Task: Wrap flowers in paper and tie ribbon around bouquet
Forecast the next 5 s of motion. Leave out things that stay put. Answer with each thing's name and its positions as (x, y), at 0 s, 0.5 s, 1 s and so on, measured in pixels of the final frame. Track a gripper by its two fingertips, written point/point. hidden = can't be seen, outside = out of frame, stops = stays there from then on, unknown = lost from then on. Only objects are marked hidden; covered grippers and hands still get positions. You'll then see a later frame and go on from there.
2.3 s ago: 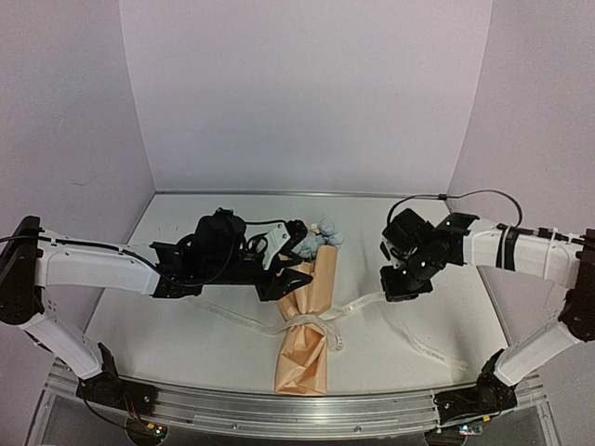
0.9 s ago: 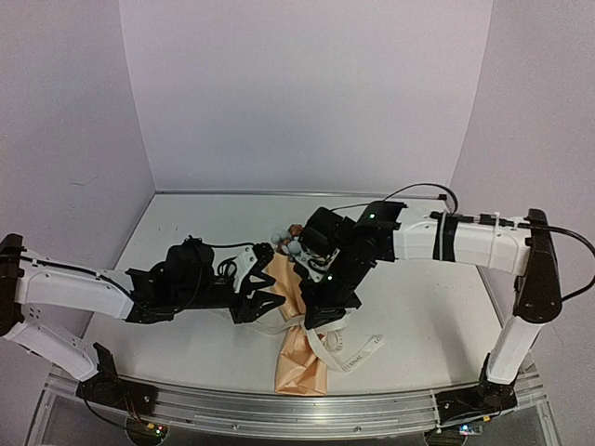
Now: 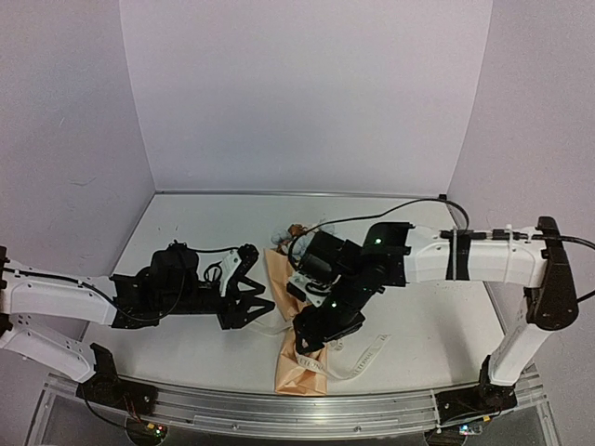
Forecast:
left gripper: (275, 306)/(266, 289) (276, 306)/(267, 289) (281, 307)/(272, 290) (294, 308)/(286, 292) (303, 308)/(297, 290) (307, 308)/(301, 287) (311, 310)/(305, 290) (315, 313)/(311, 294) (310, 308)/(305, 290) (304, 304)/(300, 293) (299, 299)/(298, 294)
right gripper: (297, 349)/(301, 354) (318, 344)/(324, 351) (337, 340)/(343, 349) (347, 336)/(352, 342) (343, 320)/(348, 327) (325, 319)/(331, 325) (320, 319)/(325, 324) (321, 318)/(326, 324) (313, 314)/(318, 320) (307, 314)/(311, 319) (304, 323)/(308, 327)

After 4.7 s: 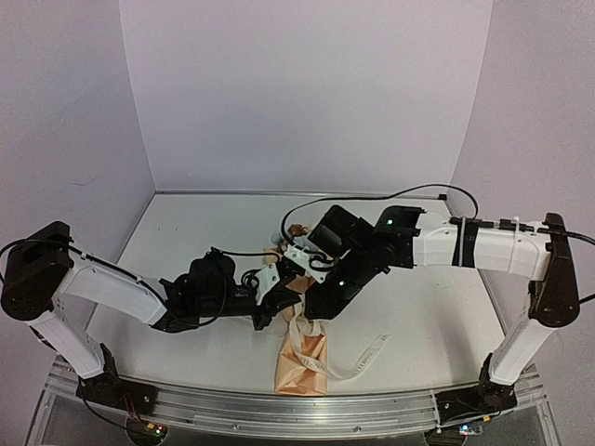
cream printed ribbon: (309, 335) (306, 334) (303, 332) (300, 331) (303, 327) (306, 323) (308, 323) (310, 325) (312, 329) (310, 331) (306, 331)
left gripper: (301, 300)/(299, 295) (298, 298)/(296, 293) (295, 295)/(293, 291) (291, 293)/(289, 288) (288, 292)/(287, 288) (285, 292)/(284, 288) (292, 302)/(291, 298) (301, 317)/(301, 311) (311, 333)/(310, 323) (318, 333)/(313, 317) (314, 316)/(309, 303)
right gripper: (305, 315)/(309, 320) (304, 330)/(308, 334) (302, 344)/(307, 348) (301, 359)/(306, 362) (313, 340)/(317, 344) (326, 317)/(329, 322) (324, 309)/(327, 314) (315, 305)/(318, 311) (310, 302)/(313, 308) stops

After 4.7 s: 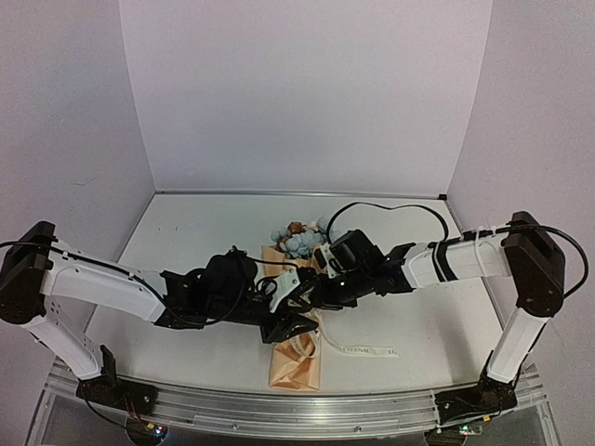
paper-wrapped flower bouquet: (298, 301) (298, 301) (297, 301) (296, 301) (296, 300) (294, 300) (291, 299) (289, 298) stops
cream printed ribbon: (308, 332) (304, 331) (301, 330) (299, 329) (297, 328) (294, 326) (291, 324) (287, 322) stops
left gripper: (319, 325)/(312, 308) (309, 308)/(305, 299) (303, 298)/(301, 293) (303, 297)/(301, 293) (303, 296)/(301, 292) (301, 291)/(301, 286) (299, 286)/(302, 280) (298, 281)/(302, 275) (275, 269)/(276, 262) (277, 288)/(281, 282) (277, 292)/(282, 285)
right gripper: (309, 300)/(311, 306) (307, 299)/(310, 305) (306, 297)/(309, 304) (305, 295)/(308, 302) (303, 293)/(307, 299) (300, 290)/(304, 298) (297, 288)/(302, 297) (294, 285)/(300, 296) (293, 284)/(299, 295) (291, 281)/(297, 292) (289, 285)/(296, 296)

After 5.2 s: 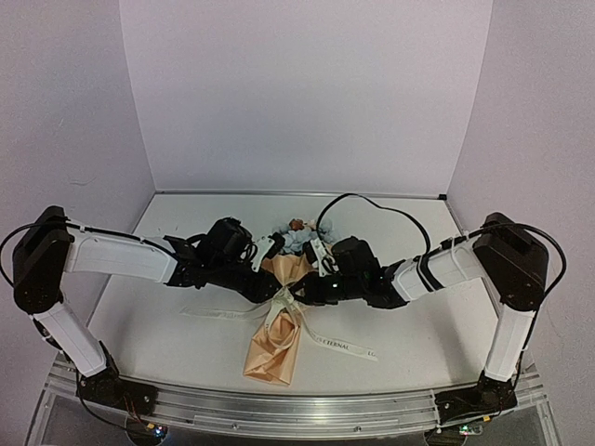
right gripper: (288, 289)/(295, 298) (287, 290)/(287, 297) (286, 290)/(286, 296) (284, 289)/(284, 295) (284, 287)/(284, 292) (290, 285)/(290, 291) (299, 290)/(300, 296) (291, 309)/(294, 315) (279, 324)/(285, 330) (281, 319)/(286, 325) (283, 315)/(286, 321)

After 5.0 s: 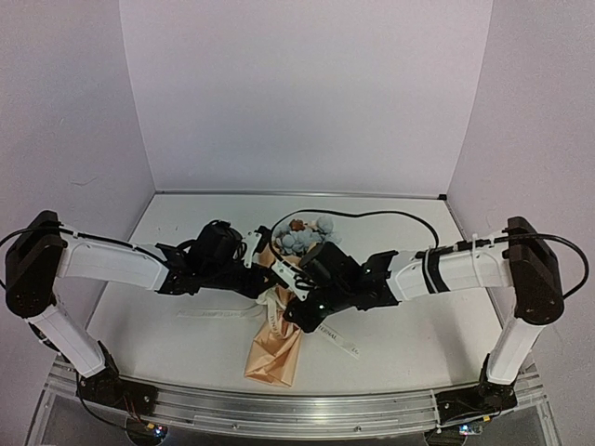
left gripper: (274, 284)/(277, 279) (271, 283)/(274, 277) (269, 281)/(271, 275) (255, 278)/(258, 273) (251, 285)/(254, 280) (248, 291)/(250, 287) (245, 297)/(247, 293) (244, 297)/(246, 292) (236, 293)/(238, 289) (233, 290)/(235, 285) (245, 282)/(248, 277)
right gripper: (283, 315)/(286, 321) (294, 304)/(298, 309) (321, 310)/(325, 316) (330, 318)/(335, 323) (336, 319)/(340, 325) (341, 321)/(346, 327) (346, 323)/(351, 329) (348, 331)/(352, 335) (351, 333)/(355, 337) stops

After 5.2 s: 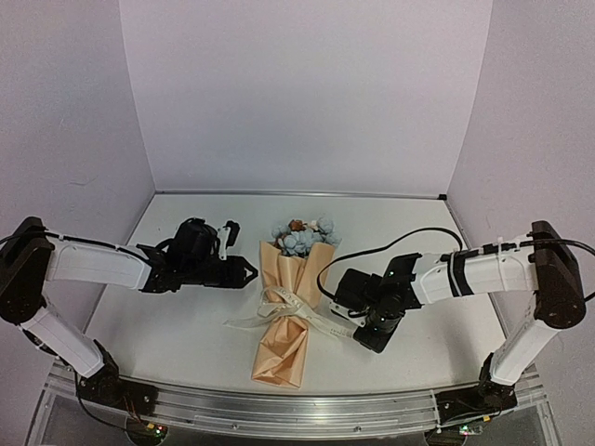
cream printed ribbon: (290, 312) (291, 313) (292, 314) (291, 315) (290, 315) (288, 316) (284, 317) (290, 318) (296, 318) (302, 321) (306, 325)
left gripper: (255, 278)/(258, 271) (268, 298)/(270, 292) (273, 310)/(275, 304) (266, 308)/(268, 302) (260, 307)/(262, 300) (252, 305)/(254, 297) (243, 302)/(246, 295) (245, 305)/(247, 298) (246, 307)/(249, 301) (247, 302)/(250, 296) (249, 290)/(251, 283)
right gripper: (352, 335)/(356, 340) (349, 334)/(353, 338) (348, 333)/(352, 337) (350, 332)/(354, 337) (352, 332)/(356, 337) (356, 329)/(359, 334) (363, 323)/(367, 327) (369, 324)/(373, 330) (375, 325)/(379, 332) (375, 326)/(380, 334) (363, 327)/(369, 335)

